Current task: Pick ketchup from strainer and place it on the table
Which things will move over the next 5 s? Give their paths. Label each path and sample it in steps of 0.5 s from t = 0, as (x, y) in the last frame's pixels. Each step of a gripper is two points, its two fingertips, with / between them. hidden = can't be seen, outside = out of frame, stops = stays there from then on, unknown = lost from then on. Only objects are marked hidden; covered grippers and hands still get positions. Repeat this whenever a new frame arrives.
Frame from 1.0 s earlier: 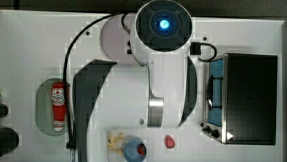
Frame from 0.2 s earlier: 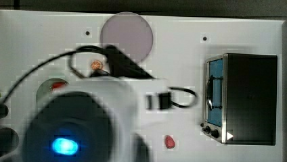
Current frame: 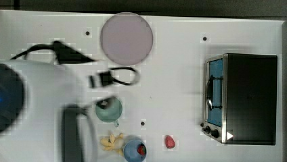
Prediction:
red ketchup bottle: hidden (60, 105) (60, 105) (60, 105) (60, 105) (62, 105) (63, 106) (71, 105) (86, 95) (102, 86) (126, 79)
gripper: (105, 95)/(77, 78) (54, 106)/(27, 101) (35, 115)/(8, 116) (53, 109)/(31, 111) (65, 108)/(45, 107) (69, 103)/(50, 104) (66, 105)/(53, 105) (60, 109)/(47, 107) (51, 105)/(34, 103) (81, 91)/(64, 89) (138, 72)/(120, 69)

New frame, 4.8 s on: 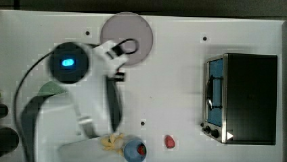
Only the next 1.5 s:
red ketchup bottle: (112, 81) (148, 77) (158, 82) (149, 88)
gripper: (114, 78)/(97, 76) (169, 76)/(152, 72) (172, 92)/(157, 87) (160, 95)/(144, 91)

